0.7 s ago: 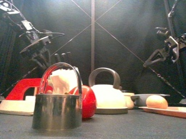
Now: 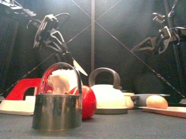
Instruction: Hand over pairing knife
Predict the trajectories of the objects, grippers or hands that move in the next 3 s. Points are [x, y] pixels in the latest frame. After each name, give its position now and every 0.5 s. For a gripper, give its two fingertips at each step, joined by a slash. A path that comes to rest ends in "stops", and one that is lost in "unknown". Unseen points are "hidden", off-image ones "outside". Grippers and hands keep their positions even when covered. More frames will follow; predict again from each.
paring knife with black handle: [76, 63] [78, 57] [81, 49] [84, 45] [85, 45] [85, 46] [85, 47]
left gripper: [67, 51]/[63, 53] [71, 43]/[68, 46] [76, 34]/[73, 38] [78, 32]/[75, 36] [79, 32]/[76, 36] [79, 33]/[76, 37] [78, 34]/[75, 38]
right gripper: [131, 51]/[132, 52] [123, 44]/[124, 45] [113, 39]/[115, 41] [102, 41]/[104, 45] [93, 45]/[95, 49] [88, 49]/[92, 52] [87, 50]/[90, 52]

